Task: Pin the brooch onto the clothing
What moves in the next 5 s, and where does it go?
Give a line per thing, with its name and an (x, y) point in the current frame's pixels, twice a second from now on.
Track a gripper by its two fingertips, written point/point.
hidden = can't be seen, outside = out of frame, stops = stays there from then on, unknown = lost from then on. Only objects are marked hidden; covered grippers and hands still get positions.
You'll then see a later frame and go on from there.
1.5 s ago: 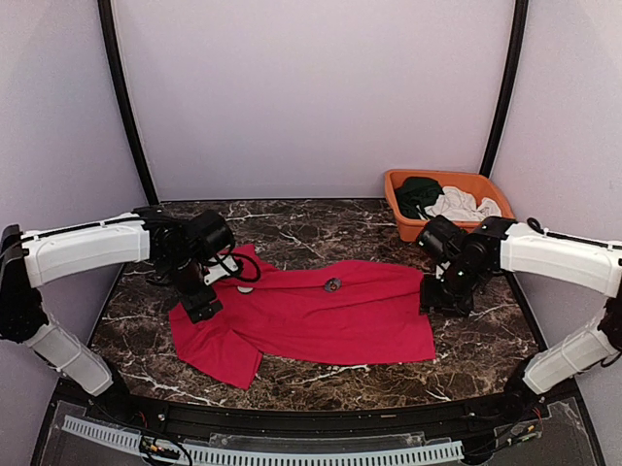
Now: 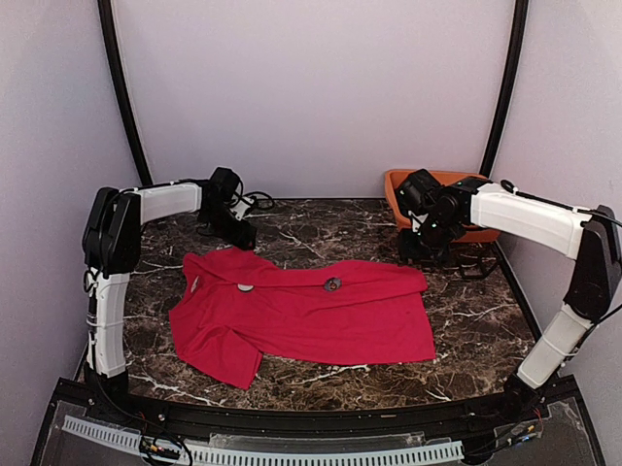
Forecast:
red T-shirt: (296, 314) (296, 314) (296, 314) (295, 308) (293, 302) (293, 301) (293, 301) (294, 300) (299, 298) stops
round brooch with yellow pattern: (245, 288) (245, 288) (245, 288) (245, 275) (247, 262) (245, 261) (245, 260) (246, 260) (253, 260) stops
round grey-blue brooch: (332, 284) (332, 284) (332, 284) (331, 278) (326, 269) (325, 266) (325, 265) (325, 266) (330, 264) stops
robot's left gripper: (234, 239)/(255, 248) (238, 236)/(258, 243) (243, 248)/(245, 249) (221, 227)/(222, 228) (216, 207)/(217, 207) (200, 213)/(226, 218) (199, 209)/(233, 210) (209, 266)/(243, 276) (214, 290)/(245, 304) (206, 286)/(238, 301) (198, 250)/(230, 257)
robot's right gripper: (399, 262)/(422, 264) (399, 262)/(422, 264) (397, 261)/(420, 263) (396, 262)/(418, 264) (388, 247)/(409, 249) (353, 229)/(372, 231) (345, 242)/(363, 242) (355, 248)/(356, 248) (369, 229)/(374, 228) (368, 226)/(379, 224) (382, 258)/(394, 255)

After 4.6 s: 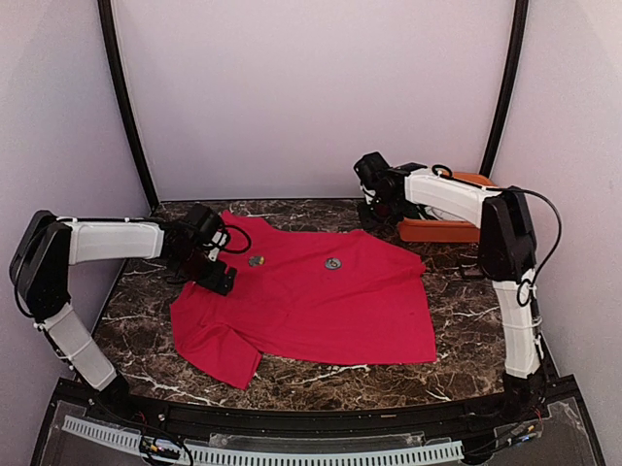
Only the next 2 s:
robot's left gripper: (198, 275)/(231, 287) (204, 253)/(235, 260) (203, 247)/(233, 254) (199, 246)/(230, 252) (163, 198)/(197, 198)
robot's right gripper: (369, 226)/(381, 223) (385, 286)/(397, 283) (393, 319)/(405, 317) (396, 318)/(416, 313) (419, 234)/(457, 232)

